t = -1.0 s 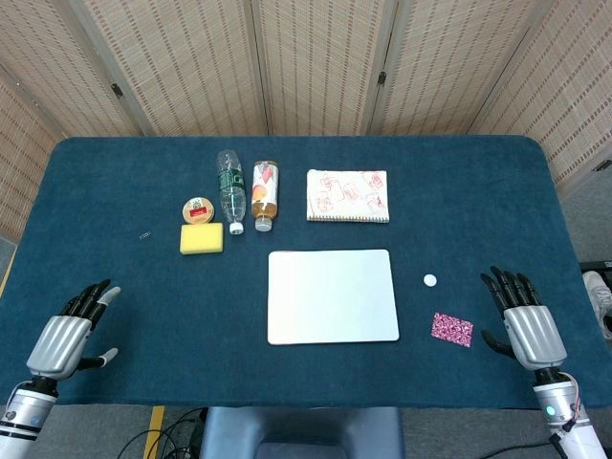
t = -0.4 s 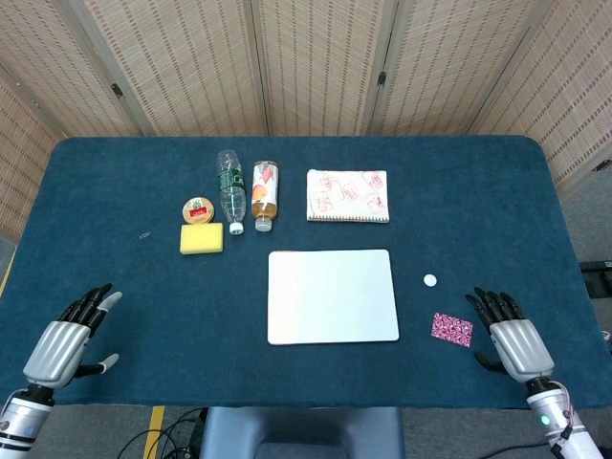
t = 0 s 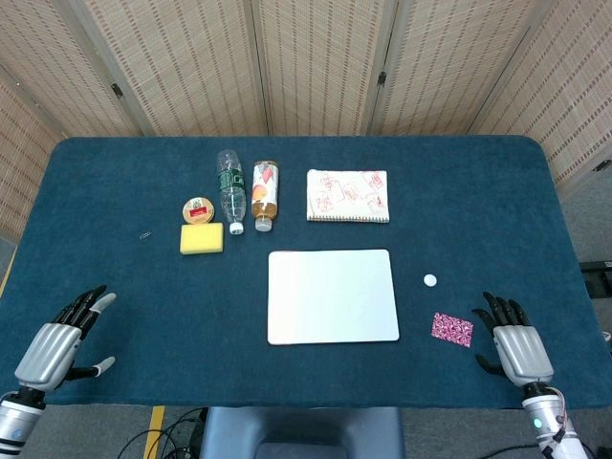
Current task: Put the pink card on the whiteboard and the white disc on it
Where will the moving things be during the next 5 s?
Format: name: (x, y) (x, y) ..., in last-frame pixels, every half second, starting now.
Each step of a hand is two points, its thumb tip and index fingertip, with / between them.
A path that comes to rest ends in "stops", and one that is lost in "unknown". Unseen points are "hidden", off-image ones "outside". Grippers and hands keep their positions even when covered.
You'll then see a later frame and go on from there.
pink patterned card: (451, 329) (451, 329) (451, 329) (451, 329) (451, 330) (445, 322) (398, 299) (369, 289) stops
left robot hand: (113, 359)/(115, 295) (113, 357)/(115, 292) (112, 356)/(114, 291) (109, 353)/(111, 288) (107, 353)/(108, 288) (109, 353)/(109, 288) (104, 350)/(101, 284) (100, 347)/(95, 282) (97, 347)/(91, 281) (101, 347)/(97, 282) (101, 347)/(97, 282)
right robot hand: (477, 356)/(473, 311) (465, 353)/(466, 309) (459, 347)/(460, 310) (454, 343)/(454, 314) (452, 342)/(452, 315) (446, 335)/(446, 308) (401, 313)/(399, 284) (376, 304)/(369, 263) (388, 300)/(382, 253) (431, 286)/(427, 257) (430, 293)/(425, 267)

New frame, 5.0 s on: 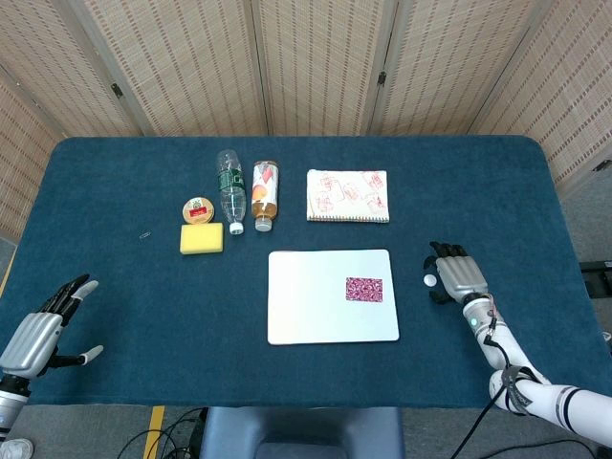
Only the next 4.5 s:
small white disc: (430, 280) (430, 280) (430, 280) (431, 282) (429, 281) (417, 278) (372, 286) (369, 289) stops
left robot hand: (101, 347)/(97, 282) (103, 347)/(100, 283) (103, 346)/(98, 281) (104, 346)/(101, 282) (105, 346)/(102, 281) (106, 347)/(103, 282) (98, 347)/(91, 280) (93, 348)/(85, 281) stops
right robot hand: (430, 293)/(425, 267) (434, 295)/(429, 271) (429, 290)/(426, 273) (432, 291)/(427, 274) (430, 290)/(425, 274) (422, 286)/(414, 271) (375, 294)/(366, 278) (372, 296)/(363, 280) (374, 301)/(357, 258) (429, 315)/(422, 261)

